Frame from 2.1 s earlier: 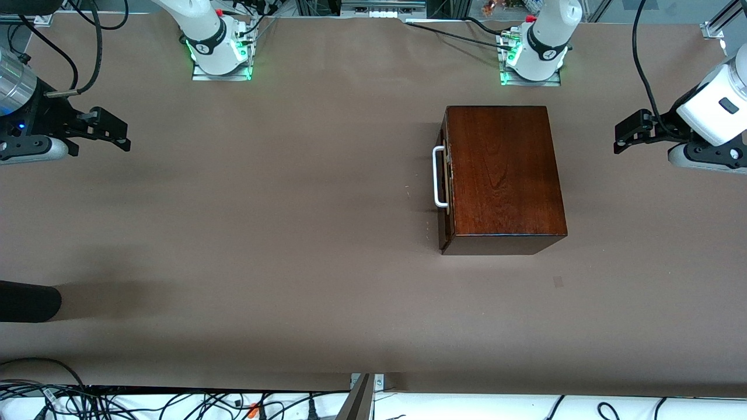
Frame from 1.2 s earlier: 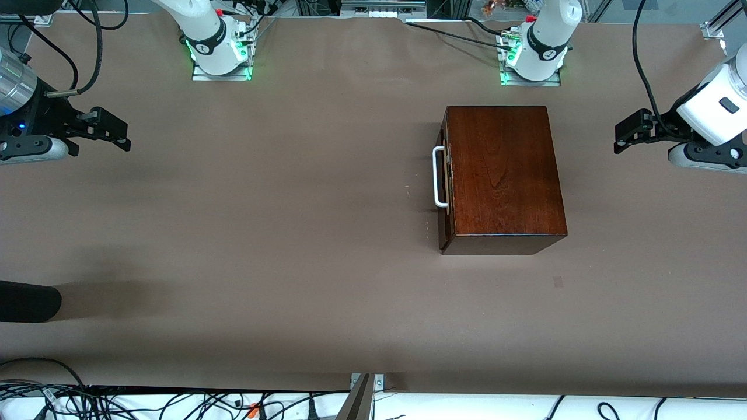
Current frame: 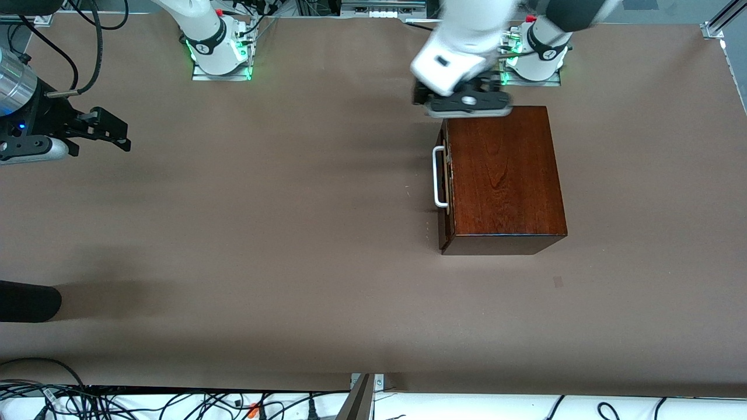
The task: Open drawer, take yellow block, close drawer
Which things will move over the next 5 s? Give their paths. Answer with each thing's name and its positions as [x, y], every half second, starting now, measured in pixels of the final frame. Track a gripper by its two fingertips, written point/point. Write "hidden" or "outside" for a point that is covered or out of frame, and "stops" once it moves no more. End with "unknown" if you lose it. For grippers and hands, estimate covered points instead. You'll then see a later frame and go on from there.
wooden drawer with white handle: [493, 178] [493, 178] [493, 178] [493, 178] [493, 178] [493, 178] [493, 178] [492, 178] [489, 178] [480, 178] [475, 178]
robot's left gripper: [430, 111]/[474, 109] [399, 129]/[439, 125] [391, 151]/[429, 147] [397, 169]/[432, 166] [405, 177]/[439, 174] [408, 183]/[441, 180] [407, 185]/[439, 181] [404, 185]/[436, 182] [399, 184]/[432, 181] [390, 180]/[422, 177] [384, 180]/[417, 177]

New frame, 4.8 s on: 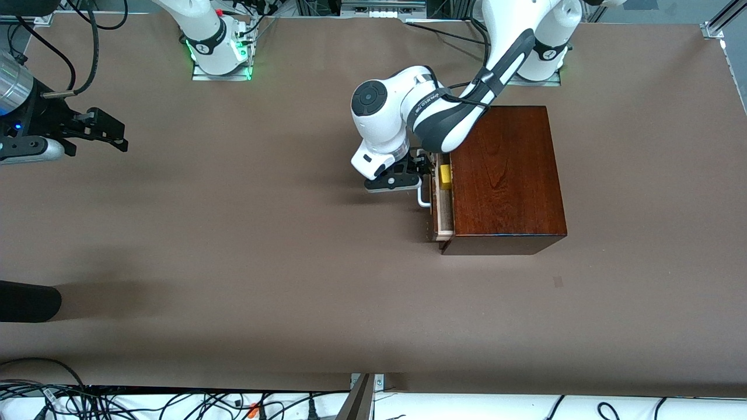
wooden drawer with white handle: [477, 178] [470, 178] [465, 178] [455, 178] [447, 178] [439, 178] stops
yellow block: [451, 176] [444, 176] [438, 176] [429, 176] [420, 176] [412, 176] stops
robot's left gripper: [387, 180]/[419, 177] [380, 181]/[413, 177] [374, 180]/[406, 177] [363, 179]/[395, 177] [355, 178]/[387, 176] [348, 178]/[381, 176] [341, 173]/[375, 171] [387, 156]/[428, 154] [481, 153]/[526, 152] [570, 158]/[616, 159] [605, 148]/[652, 151]
robot's right gripper: [77, 151]/[124, 147] [77, 151]/[124, 147] [77, 151]/[124, 147] [77, 151]/[124, 148] [76, 151]/[124, 148] [76, 151]/[124, 148] [76, 151]/[123, 148] [76, 151]/[123, 148] [78, 151]/[126, 147] [110, 149]/[157, 140] [159, 164]/[201, 145]

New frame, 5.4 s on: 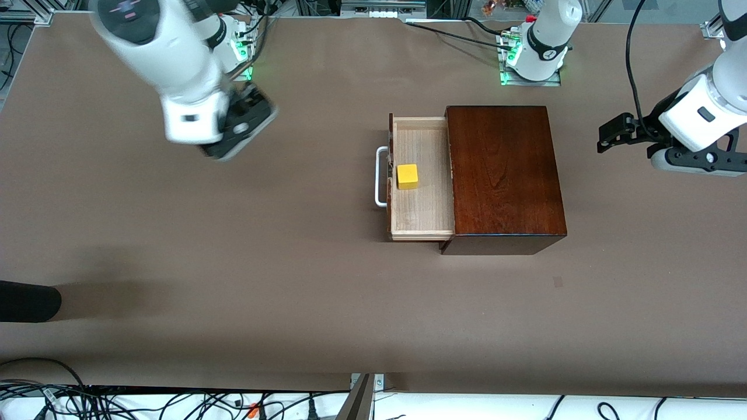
yellow block: [407, 176] [407, 176] [407, 176] [407, 176] [407, 176] [405, 175] [400, 172] [396, 170] [340, 189] [262, 206] [198, 201]
robot's left gripper: [600, 148]/[646, 153] [601, 146]/[647, 151] [602, 145]/[649, 150] [602, 144]/[649, 150] [602, 144]/[648, 150] [602, 144]/[648, 150] [601, 144]/[648, 150] [600, 144]/[647, 150] [601, 144]/[647, 150] [586, 140]/[633, 148] [524, 127]/[569, 143]
robot's right gripper: [225, 150]/[258, 121] [343, 151]/[358, 116] [383, 166]/[391, 133] [402, 184]/[407, 154] [403, 184]/[407, 155] [403, 186]/[405, 163] [406, 184]/[408, 167] [396, 176]/[399, 157] [338, 192]/[348, 171] [242, 213]/[260, 193] [171, 203]/[194, 186]

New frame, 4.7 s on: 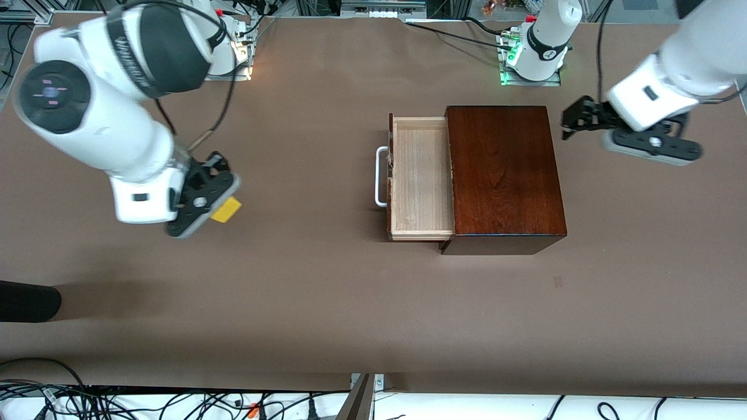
wooden drawer with white handle: [435, 178] [435, 178] [435, 178] [435, 178] [435, 178] [435, 178] [435, 178] [435, 178] [446, 178] [457, 178] [469, 178]
yellow block: [224, 208] [177, 195] [183, 202] [196, 202] [208, 204] stops
robot's left gripper: [564, 135]/[611, 146] [496, 121]/[540, 141] [425, 94]/[460, 121] [365, 104]/[383, 136] [373, 137]/[373, 169] [376, 149]/[373, 179] [380, 153]/[378, 183] [385, 154]/[383, 184] [398, 157]/[398, 188] [412, 163]/[414, 194] [416, 163]/[418, 195]
robot's right gripper: [203, 211]/[223, 192] [156, 198]/[179, 182] [163, 204]/[185, 193] [176, 203]/[197, 195] [194, 204]/[213, 200] [195, 207]/[213, 205] [196, 208]/[214, 207] [184, 213]/[215, 210] [159, 204]/[194, 200] [122, 177]/[164, 170] [103, 170]/[146, 164]

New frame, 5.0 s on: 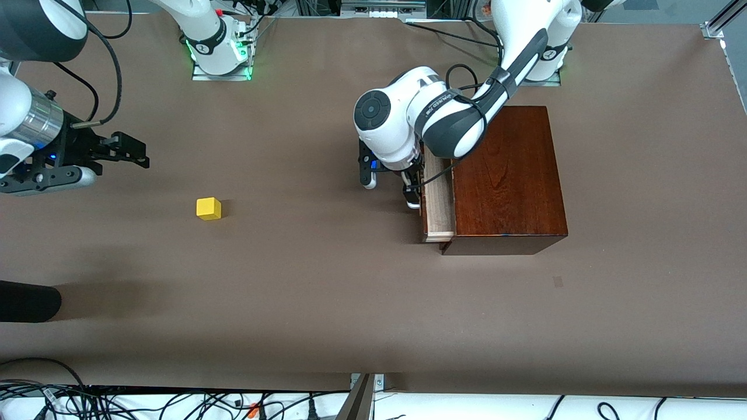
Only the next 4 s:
wooden drawer with white handle: [469, 178] [483, 178] [493, 178] stops
robot's left gripper: [416, 163]/[418, 195] [433, 167]/[435, 199] [444, 168]/[448, 200] [429, 167]/[439, 198] [409, 144]/[437, 168] [484, 143]/[532, 155] [563, 136]/[614, 141] [597, 143]/[646, 147] [613, 140]/[662, 144]
robot's right gripper: [102, 170]/[145, 163] [99, 167]/[142, 161] [100, 167]/[143, 161] [96, 166]/[141, 159] [86, 167]/[133, 160] [80, 167]/[128, 161] stops

